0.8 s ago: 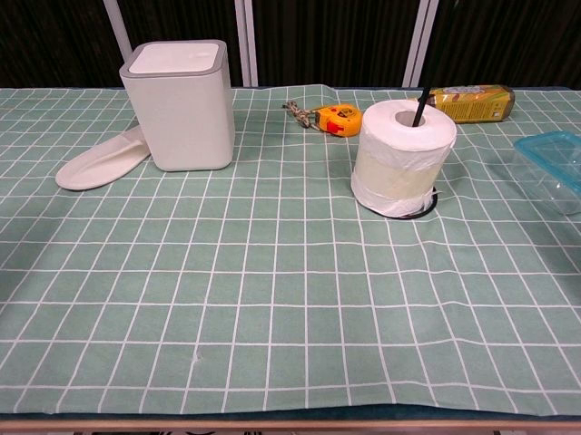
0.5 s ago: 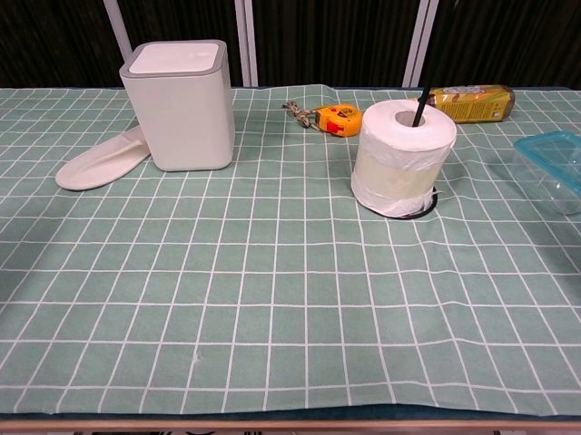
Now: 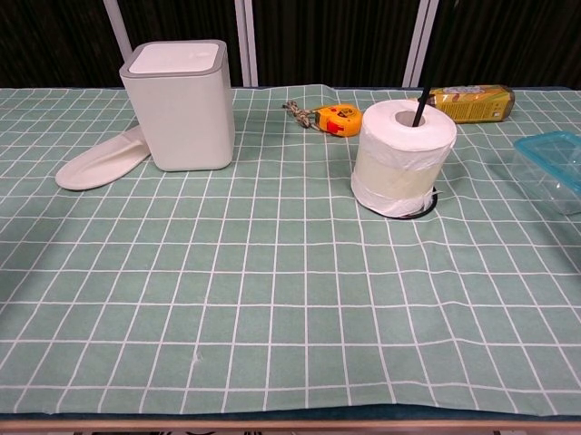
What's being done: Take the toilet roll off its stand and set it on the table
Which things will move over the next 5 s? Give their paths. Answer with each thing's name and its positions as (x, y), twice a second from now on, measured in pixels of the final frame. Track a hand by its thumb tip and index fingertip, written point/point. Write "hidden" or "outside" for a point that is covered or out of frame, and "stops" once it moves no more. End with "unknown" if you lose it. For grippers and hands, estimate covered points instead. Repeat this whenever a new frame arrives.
white toilet roll: (402, 158) (402, 158) (402, 158) (402, 158) (402, 158) (402, 158) (401, 158) (396, 149) (392, 134) (399, 78) (441, 13)
black wire roll stand: (405, 157) (405, 157) (405, 157) (405, 157) (405, 157) (405, 157) (405, 157) (396, 154) (387, 153) (380, 152) (379, 149)
black five-fingered robot hand: outside outside outside (516, 170)/(527, 97) (460, 169)/(480, 105) (424, 175)/(448, 116) (397, 171)/(422, 111) (389, 159)/(415, 108) (384, 142)/(410, 98) (391, 87)/(422, 45) outside

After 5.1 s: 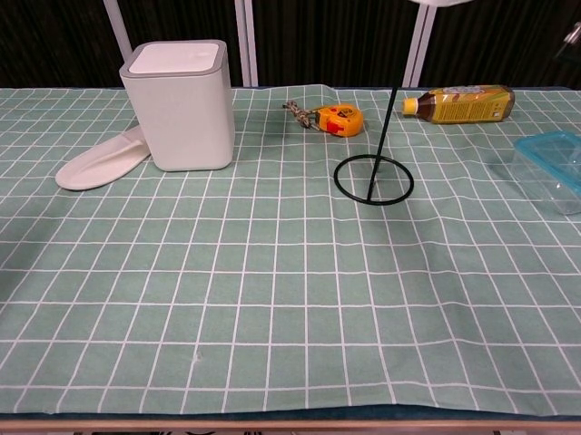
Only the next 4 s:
white toilet roll: (450, 2) hidden (570, 20) (516, 172) (449, 195) (399, 208) (384, 222) (381, 232) (381, 232)
black five-fingered robot hand: outside outside outside (535, 198)/(558, 136) (457, 214)/(481, 145) (398, 230)/(422, 154) (386, 239)/(404, 156) (391, 239)/(398, 150) outside

